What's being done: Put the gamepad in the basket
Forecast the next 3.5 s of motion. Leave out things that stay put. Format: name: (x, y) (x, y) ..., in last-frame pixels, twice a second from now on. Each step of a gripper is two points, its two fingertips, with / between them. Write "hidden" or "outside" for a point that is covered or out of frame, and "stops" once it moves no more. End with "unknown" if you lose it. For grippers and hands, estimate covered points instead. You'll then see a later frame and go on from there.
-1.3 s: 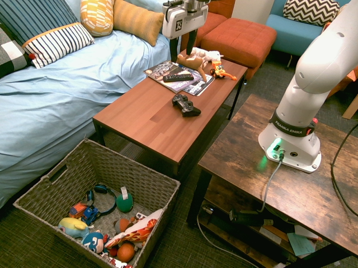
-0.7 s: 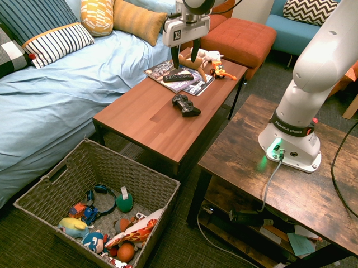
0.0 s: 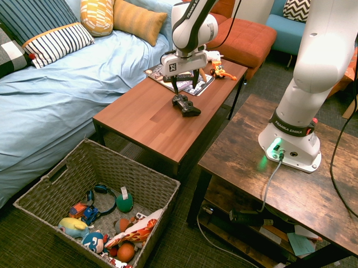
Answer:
black gamepad: (186, 106) (186, 106) (186, 106) (185, 106) (177, 91) (149, 73) (102, 114) (96, 150)
robot gripper: (177, 93)/(194, 88) (173, 104)/(189, 97) (173, 107)/(190, 102) (174, 108)/(188, 103) (168, 94)/(180, 89) (140, 78)/(153, 70) (92, 122)/(106, 111) (86, 157)/(99, 146)

